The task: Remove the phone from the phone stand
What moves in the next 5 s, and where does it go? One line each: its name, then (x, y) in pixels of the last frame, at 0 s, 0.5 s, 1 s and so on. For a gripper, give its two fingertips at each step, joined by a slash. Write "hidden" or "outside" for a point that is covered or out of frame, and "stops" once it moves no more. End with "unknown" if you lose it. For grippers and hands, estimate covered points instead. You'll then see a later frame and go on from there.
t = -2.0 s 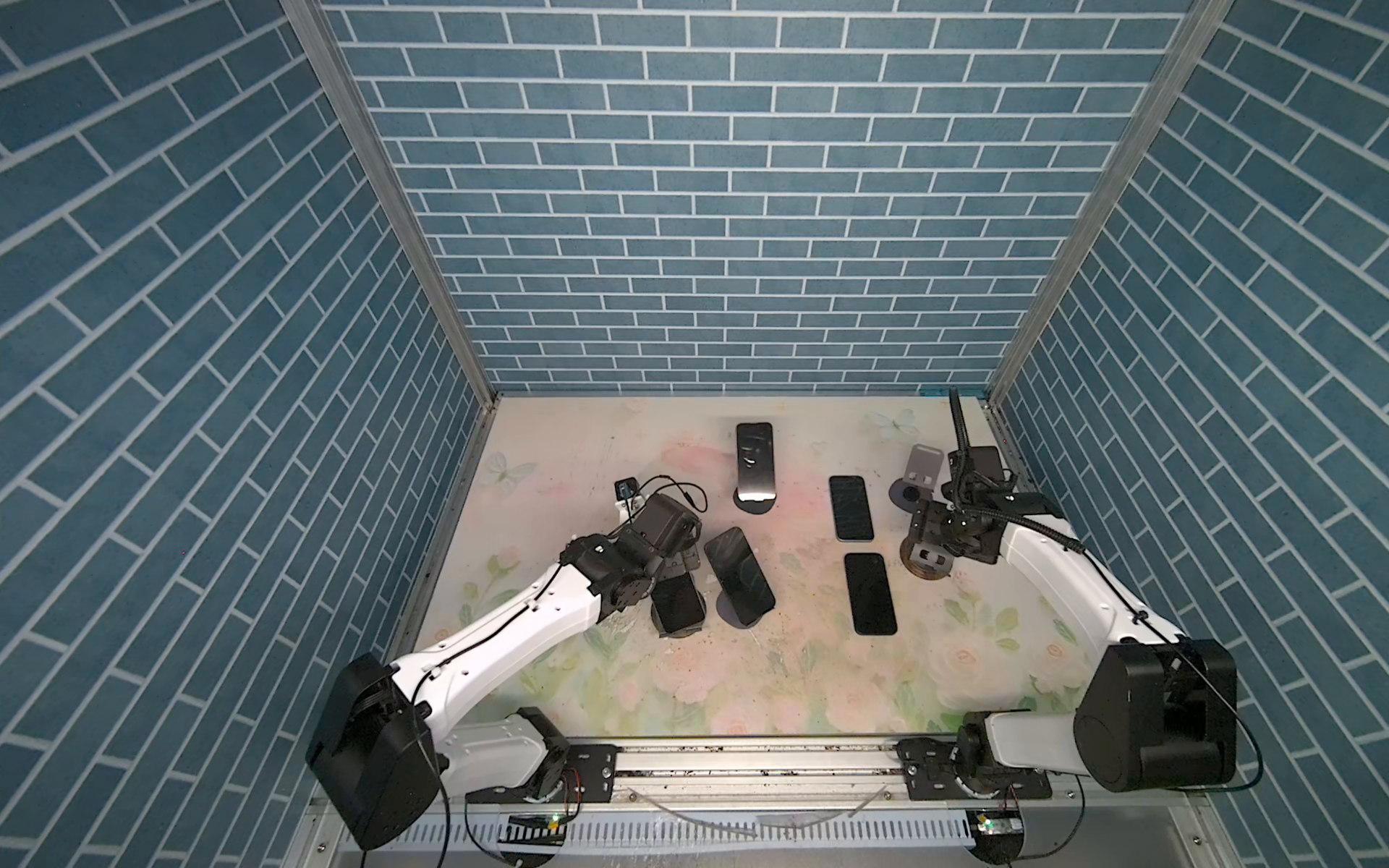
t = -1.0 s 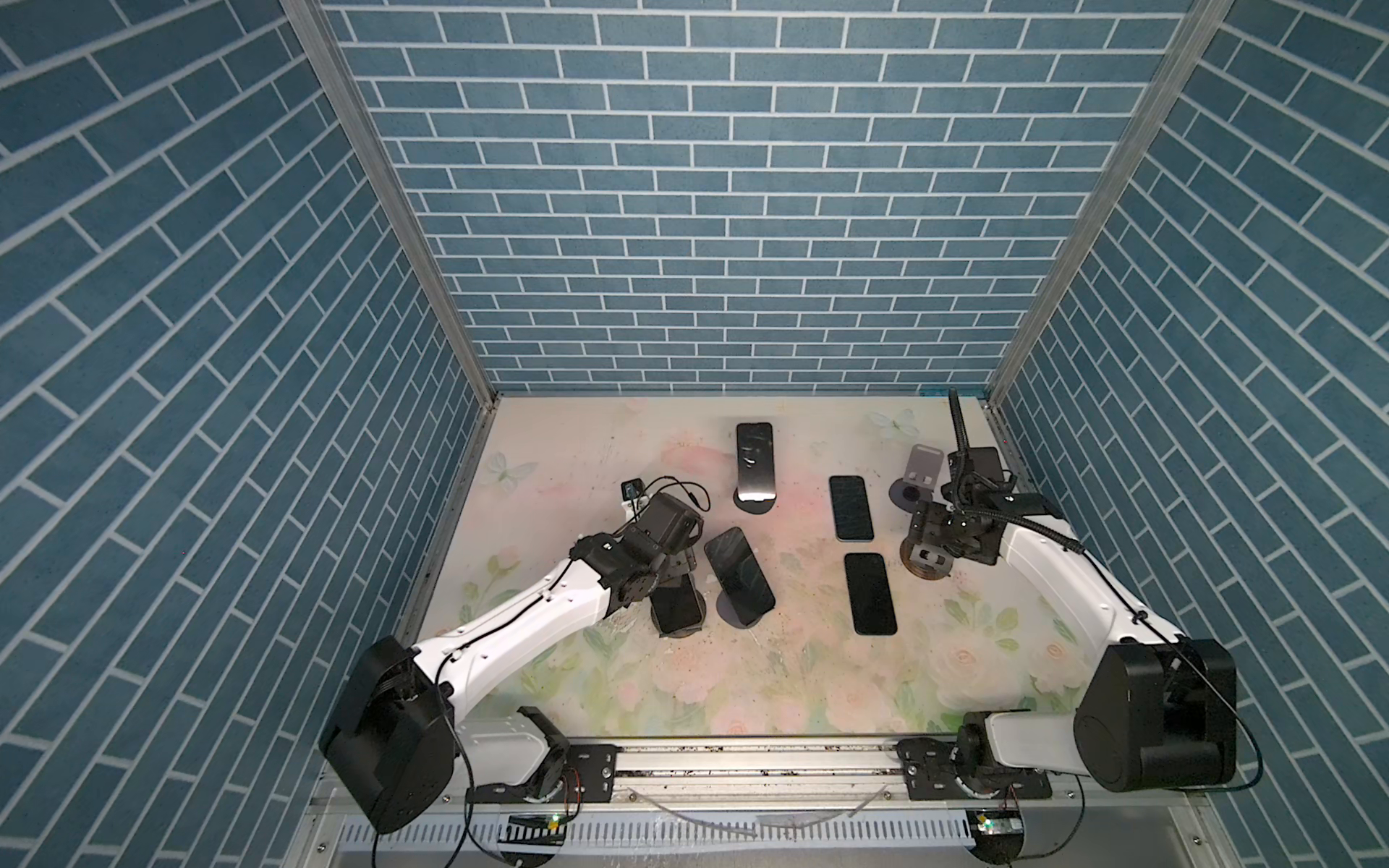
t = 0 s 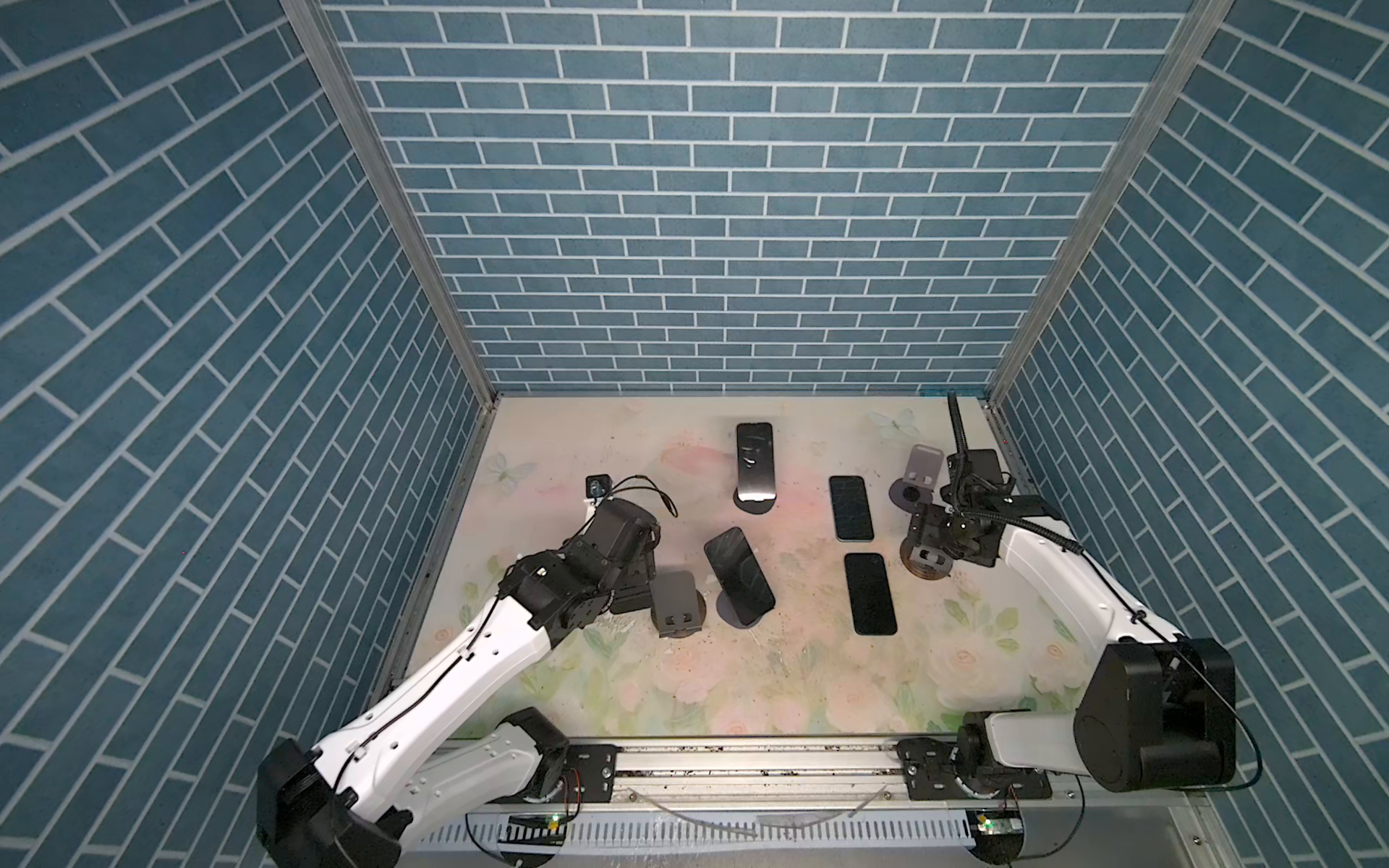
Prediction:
black phone: (627, 577) (605, 577) (596, 593) (597, 601) (608, 584) (614, 573) stops
robot's left gripper: (596, 548)/(642, 543) (573, 552)/(620, 546) (566, 568)/(611, 560) (572, 560)/(613, 554) (586, 547)/(625, 544) (597, 541)/(634, 541) (600, 536)/(637, 536) (599, 537)/(637, 536) (597, 536)/(638, 536) (586, 521)/(639, 516) (564, 536)/(620, 520)

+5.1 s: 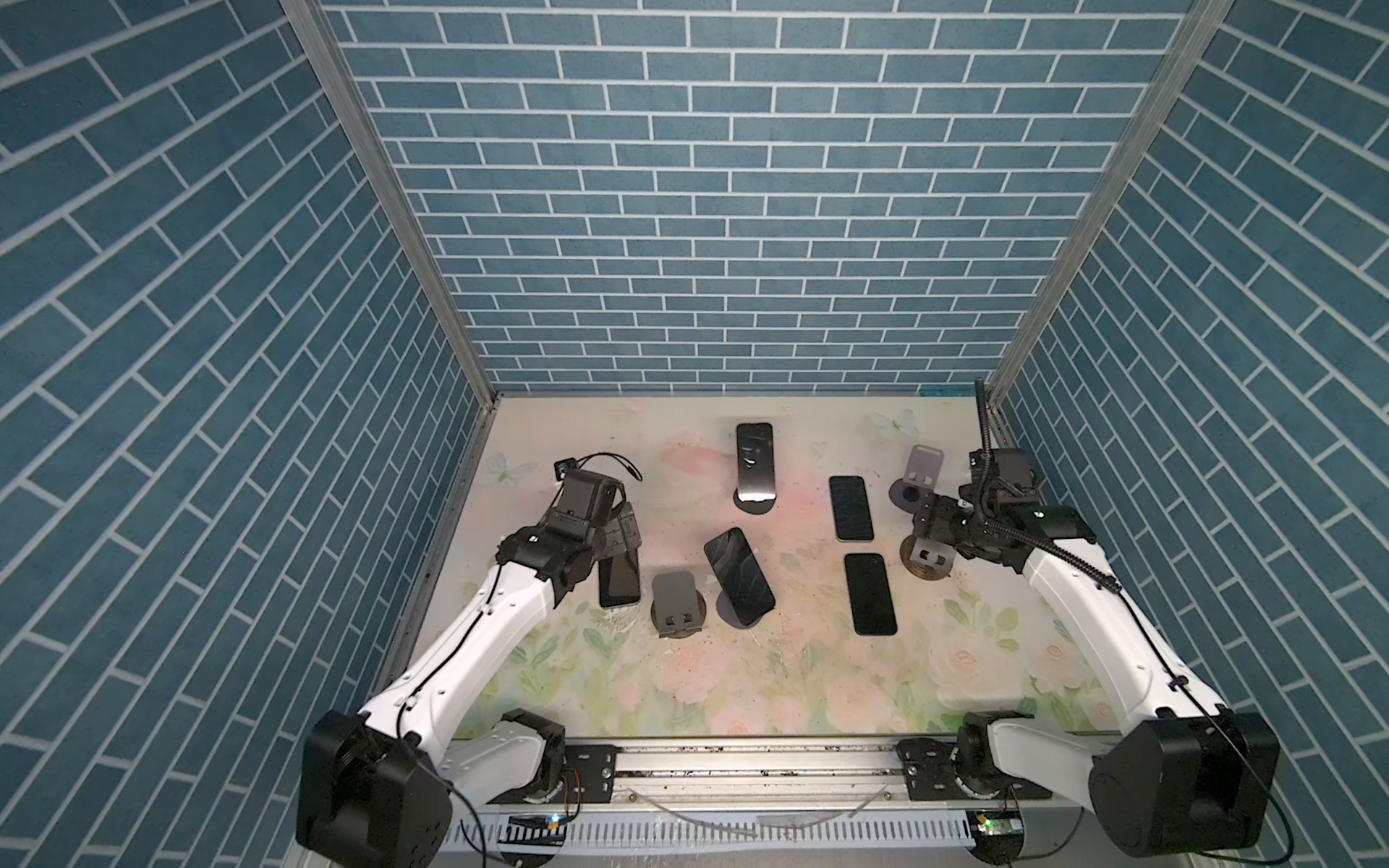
gray phone stand: (677, 603) (677, 603) (677, 603) (677, 603) (677, 603) (677, 603) hidden hidden (571, 536) stops
robot's left gripper: (569, 537)/(626, 521) (595, 561)/(654, 545) (621, 575)/(680, 564) (639, 585)/(697, 576) (647, 593)/(699, 586) (655, 594)/(695, 590) (645, 577)/(687, 574) (579, 553)/(620, 541) (543, 529)/(581, 513) (534, 533)/(570, 518) (535, 534)/(570, 517)
robot's right gripper: (915, 518)/(963, 535) (886, 511)/(936, 527) (868, 515)/(917, 529) (868, 515)/(917, 529) (866, 518)/(915, 532) stops

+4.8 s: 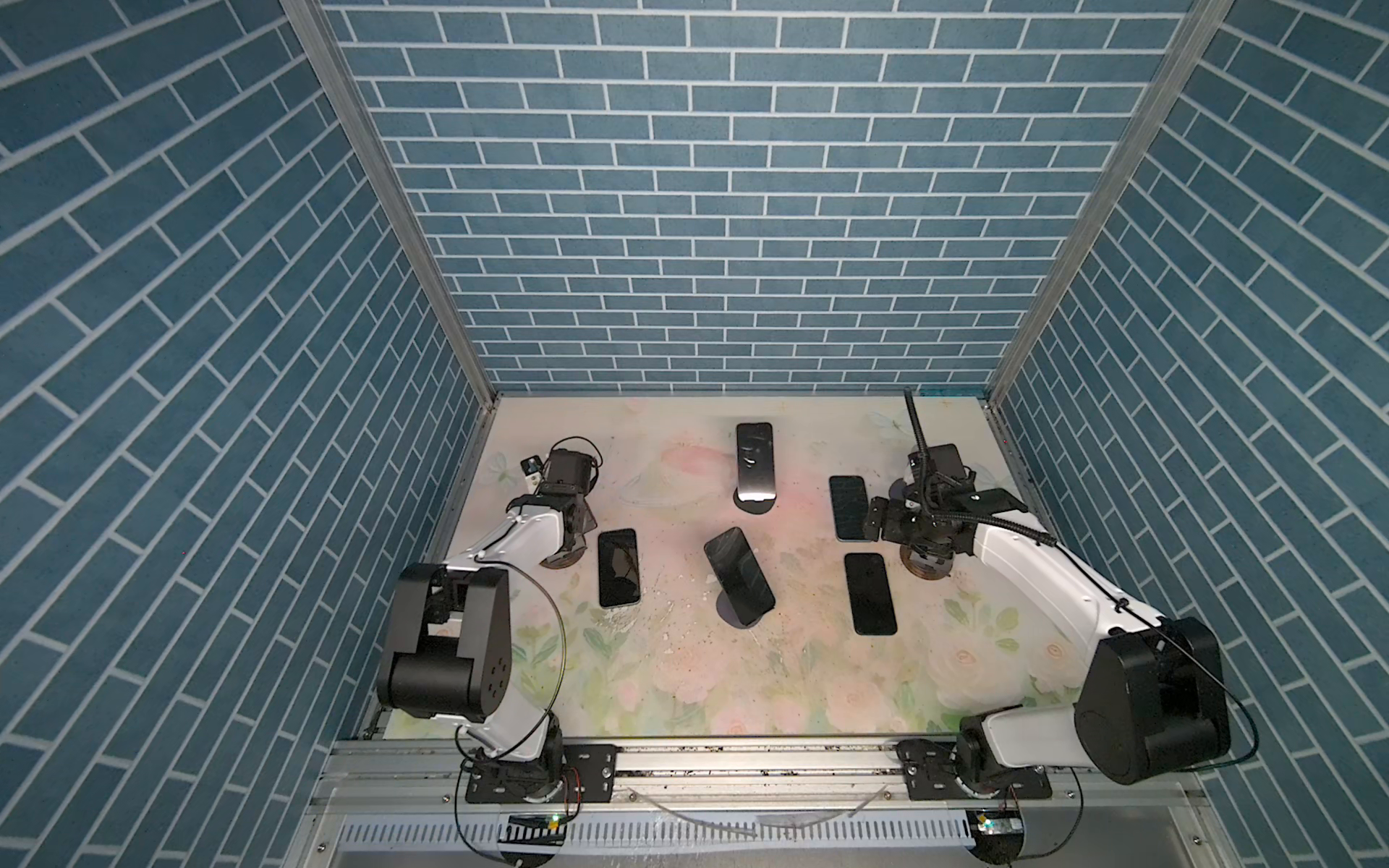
robot's left gripper: (536, 533)/(572, 517) (531, 546)/(575, 525) (525, 541)/(576, 516) (532, 531)/(584, 505) (596, 533)/(645, 516) (631, 547)/(677, 535) stops
robot's right gripper: (865, 525)/(914, 539) (863, 525)/(912, 539) (861, 525)/(910, 539) (839, 525)/(887, 535) (810, 524)/(856, 529) (775, 540)/(822, 532) (733, 583)/(775, 553) (711, 603)/(750, 566) (712, 592)/(745, 561) (715, 587)/(744, 560) (720, 558)/(754, 533)

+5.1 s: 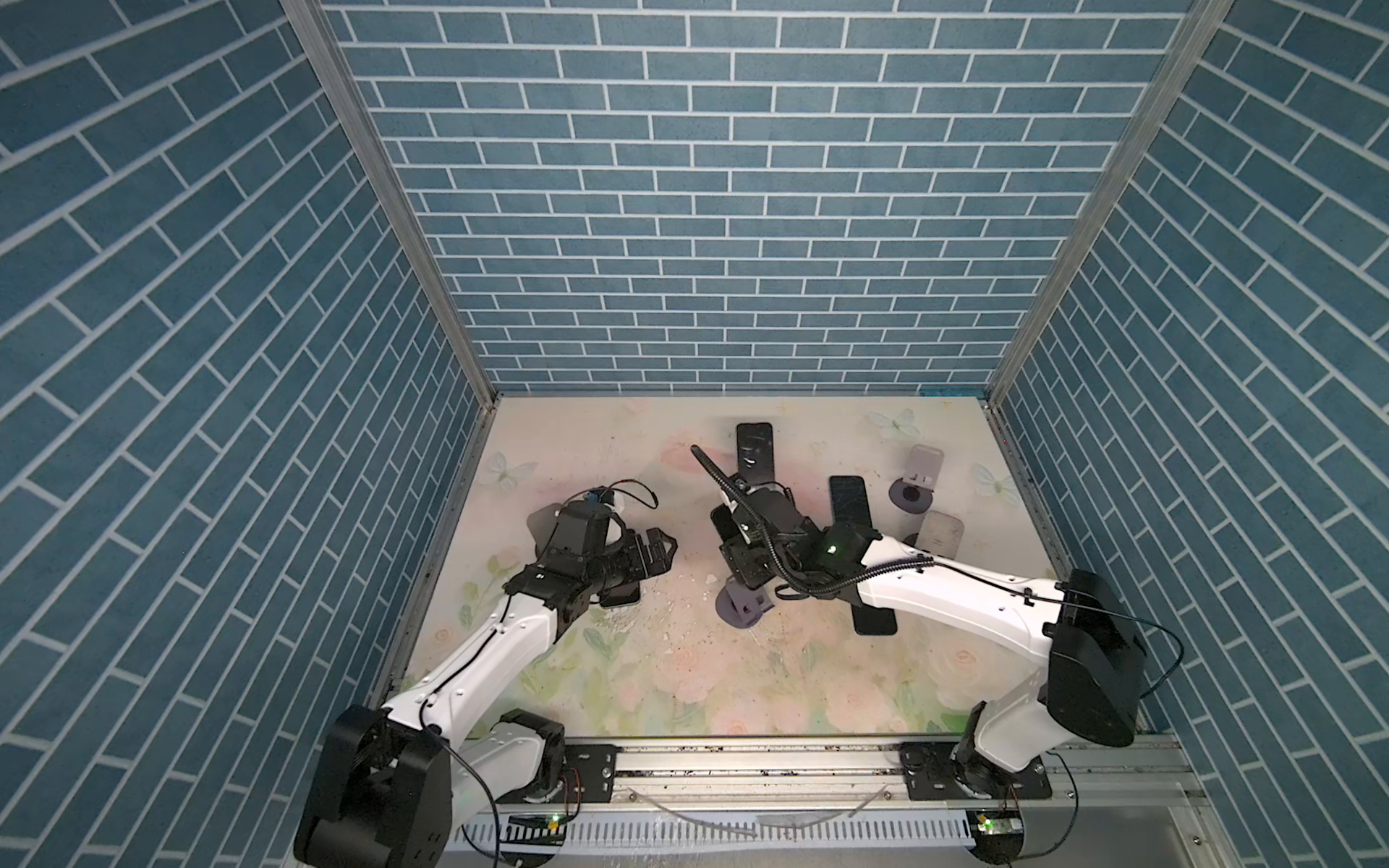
black phone: (742, 545) (783, 553) (807, 550) (807, 532) (807, 520) stops
robot's right gripper: (726, 547)/(761, 524) (782, 532)/(821, 523) (786, 540)/(823, 534) (788, 518)/(825, 516) (788, 512)/(824, 511) (787, 512)/(822, 512) (787, 512)/(822, 512) (787, 513)/(821, 512) (787, 512)/(822, 512) (784, 511)/(827, 510) (792, 510)/(836, 510)

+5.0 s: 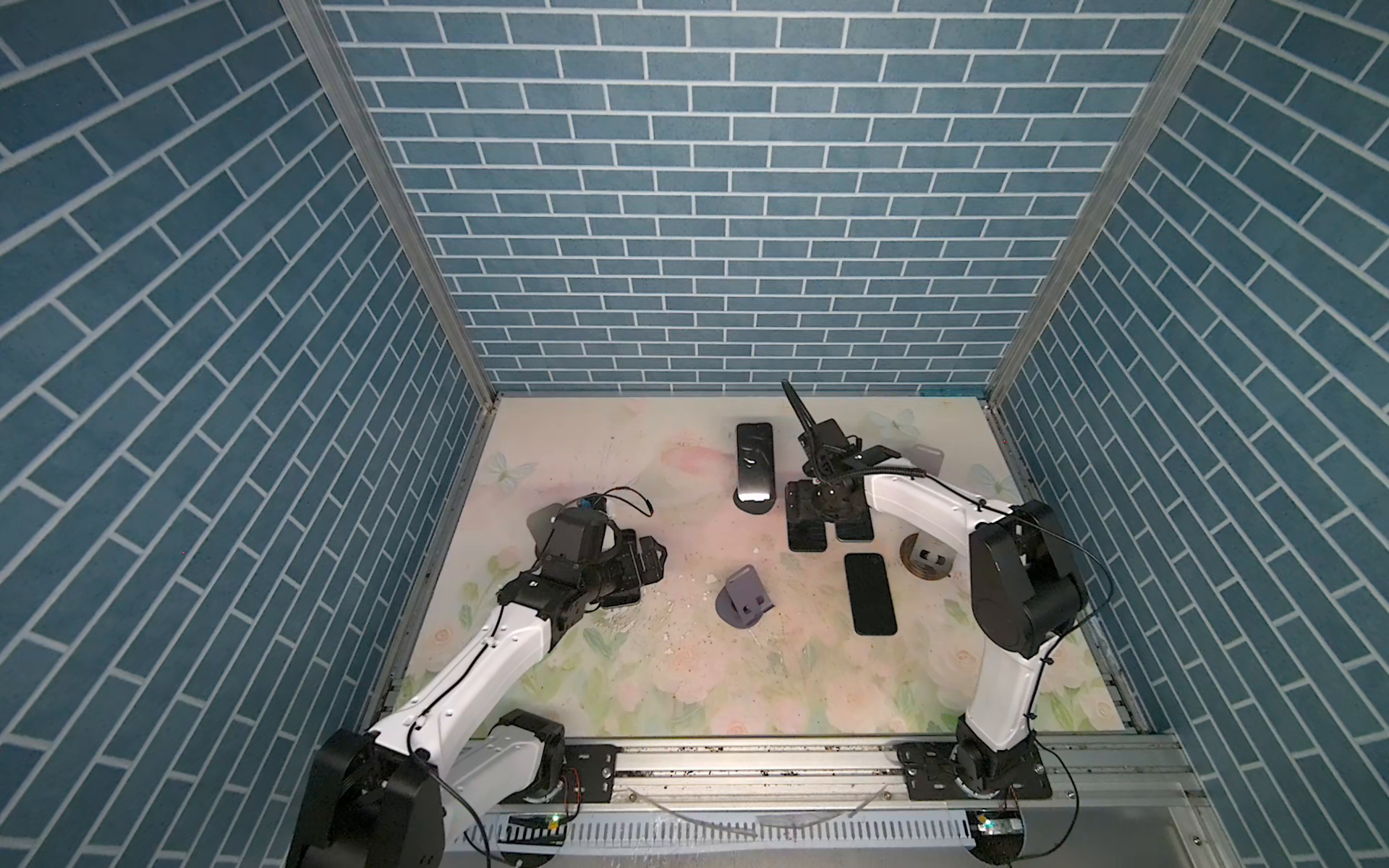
purple-gray phone stand: (744, 597) (744, 597) (744, 597) (744, 597) (744, 597) (746, 595) (764, 575) (833, 525) (909, 538) (970, 544) (994, 552)
robot's right gripper: (792, 510)/(836, 510) (783, 535)/(826, 531) (742, 561)/(782, 541) (725, 596)/(763, 570) (724, 608)/(761, 582) (729, 597)/(754, 580) (739, 575)/(766, 559) (823, 513)/(857, 508) (901, 539)/(937, 544) (963, 534)/(999, 549) (991, 534)/(1024, 554)

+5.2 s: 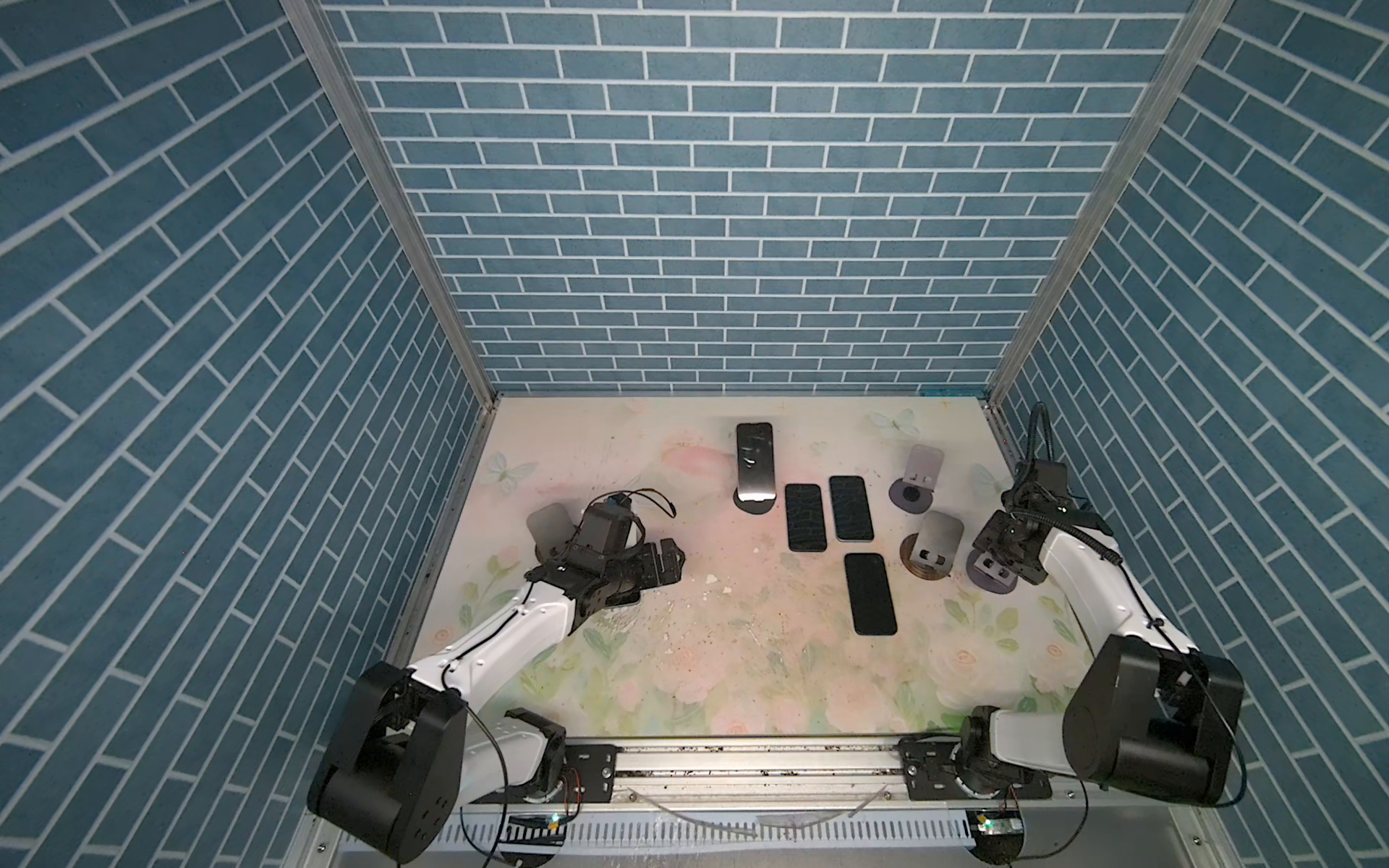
robot's left gripper: (636, 567)/(684, 557) (635, 568)/(683, 559) (635, 569)/(683, 559) (635, 569)/(683, 559) (635, 569)/(683, 559) (639, 554)/(687, 545) (665, 507)/(716, 502) (708, 478)/(761, 480) (718, 474)/(769, 475) (738, 467)/(788, 469) (737, 463)/(786, 464)
robot's right gripper: (988, 543)/(1020, 563) (979, 554)/(1010, 574) (979, 552)/(1010, 572) (971, 550)/(1020, 583) (986, 543)/(1038, 578) (963, 515)/(1014, 548) (890, 506)/(936, 525) (884, 513)/(930, 530) (880, 517)/(925, 533) (874, 521)/(917, 536) (871, 521)/(913, 536)

